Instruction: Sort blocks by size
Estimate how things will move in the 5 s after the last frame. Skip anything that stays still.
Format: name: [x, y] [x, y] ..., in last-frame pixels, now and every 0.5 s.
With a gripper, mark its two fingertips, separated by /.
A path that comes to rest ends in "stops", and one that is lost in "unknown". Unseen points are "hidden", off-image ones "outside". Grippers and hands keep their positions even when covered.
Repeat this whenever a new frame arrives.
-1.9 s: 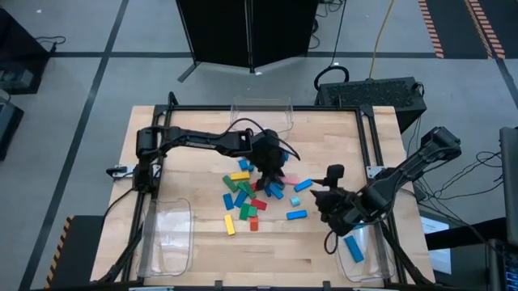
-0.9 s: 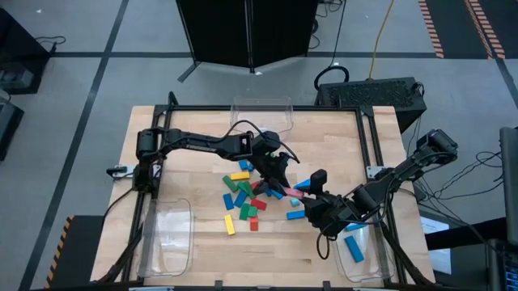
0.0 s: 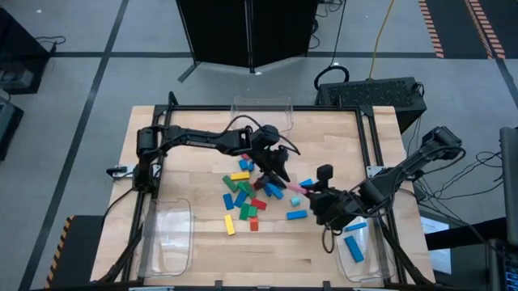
long pink block: [297, 188] [315, 190] [335, 205] [349, 217] [351, 218] [350, 217] [353, 218] [358, 217] [356, 217] [349, 224] [342, 224]
robot's left gripper: [289, 182]/[286, 187] [285, 165]/[284, 173] [282, 178]/[279, 185] [275, 182]/[273, 189] [273, 183]/[271, 190] [274, 181]/[272, 188] [274, 176]/[272, 183] [274, 171]/[273, 178] stops
robot's right gripper: [302, 190]/[302, 187] [320, 191]/[320, 188] [341, 206]/[340, 203] [353, 218]/[353, 215] [353, 219]/[353, 216] [353, 218]/[353, 215] [353, 219]/[354, 213] [349, 219]/[349, 214] [350, 214]/[351, 211] [349, 234]/[349, 231] [341, 235]/[340, 231]

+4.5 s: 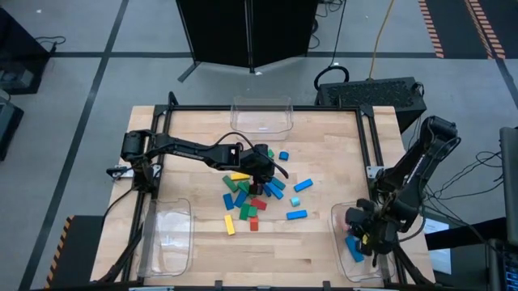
robot's left gripper: [274, 170]/[273, 177] [273, 168]/[272, 175] [274, 170]/[271, 180] [274, 173]/[272, 183] [273, 172]/[270, 182] [275, 174]/[273, 183] [277, 178]/[275, 187] [277, 171]/[276, 181] [282, 178]/[280, 188] [279, 168]/[277, 178] [279, 171]/[277, 181]
robot's right gripper: [349, 234]/[349, 231] [341, 235]/[340, 231] [336, 220]/[336, 216] [331, 211]/[331, 207] stops

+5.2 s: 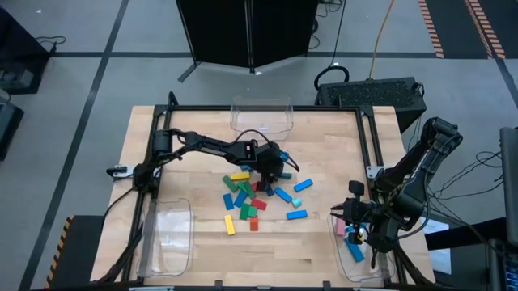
long teal block: [284, 175] [284, 175] [287, 175] [290, 175] [293, 183] [296, 190] [298, 194] [300, 193] [303, 195] [317, 198] [331, 202]
robot's left gripper: [279, 171]/[277, 180] [278, 174]/[278, 177] [278, 170]/[278, 172] [285, 175]/[285, 177] [292, 184]/[292, 187] [294, 192]/[293, 195] [296, 192]/[295, 195] [296, 192]/[295, 195] [292, 189]/[290, 198] [283, 188]/[281, 198] [281, 188]/[279, 198]
robot's right gripper: [331, 213]/[331, 209] [329, 208]/[329, 205] [323, 194]/[324, 191] [313, 193]/[316, 185] [306, 199]/[309, 186] [300, 197]/[303, 186] [301, 197]/[303, 189] [301, 194]/[302, 192] [302, 195]/[303, 193] [311, 192]/[311, 190] [335, 198]/[335, 196]

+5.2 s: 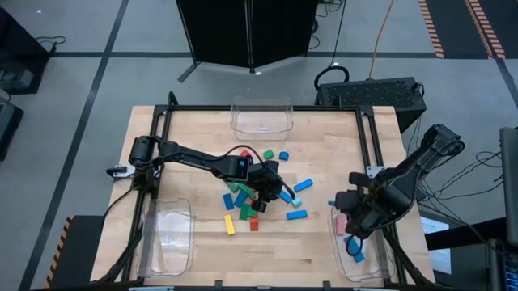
long teal block: [338, 204] [349, 213] hidden hidden hidden hidden hidden hidden hidden hidden [355, 216]
long blue block: [282, 194] [282, 194] [282, 194] [282, 194] [282, 194] [282, 194] [283, 194] [284, 194] [285, 194] [285, 187] [287, 179]
robot's left gripper: [281, 188]/[278, 198] [281, 180]/[279, 190] [281, 176]/[280, 186] [283, 176]/[282, 185] [282, 176]/[281, 185] [279, 183]/[276, 192] [277, 181]/[274, 190] [280, 188]/[277, 196] [278, 188]/[276, 193] [278, 179]/[277, 184] [280, 172]/[279, 177]
robot's right gripper: [342, 204]/[342, 202] [355, 219]/[355, 217] [357, 224]/[358, 222] [353, 225]/[354, 221] [355, 221]/[356, 214] [340, 218]/[341, 209] [335, 211]/[336, 203] [334, 210]/[335, 202] [333, 208]/[334, 200] [322, 202]/[324, 194] [313, 188]/[317, 182]

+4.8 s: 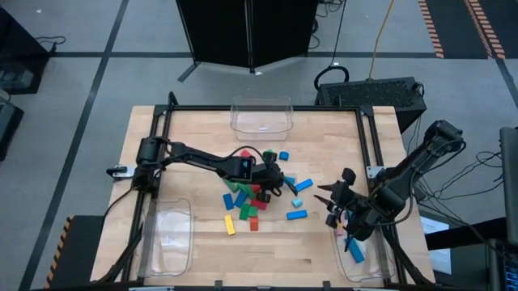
long blue block: [286, 179] [289, 178] [292, 178] [295, 179] [295, 179] [300, 179] [312, 179] [326, 191] [344, 206] [353, 216] [355, 221]
robot's left gripper: [281, 175]/[280, 180] [279, 172]/[279, 176] [285, 173]/[285, 178] [288, 175]/[288, 180] [287, 174]/[287, 178] [285, 171]/[285, 181] [287, 179]/[286, 189] [290, 179]/[288, 190] [292, 183]/[290, 193] [292, 177]/[291, 187] [294, 179]/[293, 189]
robot's right gripper: [315, 194]/[318, 186] [311, 182]/[314, 178] [298, 183]/[302, 177] [297, 184]/[299, 178] [298, 183]/[299, 181] [306, 180]/[307, 178] [317, 182]/[318, 180] [333, 190]/[334, 187] [352, 213]/[352, 210] [357, 220]/[357, 217] [357, 226]/[358, 219]

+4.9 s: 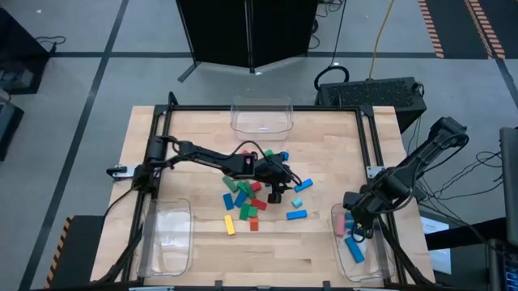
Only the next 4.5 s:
robot's right gripper: [357, 225]/[358, 220] [357, 227]/[359, 219] [351, 227]/[351, 219] [349, 224]/[349, 216] [351, 226]/[351, 218] [351, 225]/[351, 217] [350, 224]/[350, 216] [350, 224]/[350, 215] [345, 218]/[345, 210] [334, 204]/[335, 196]

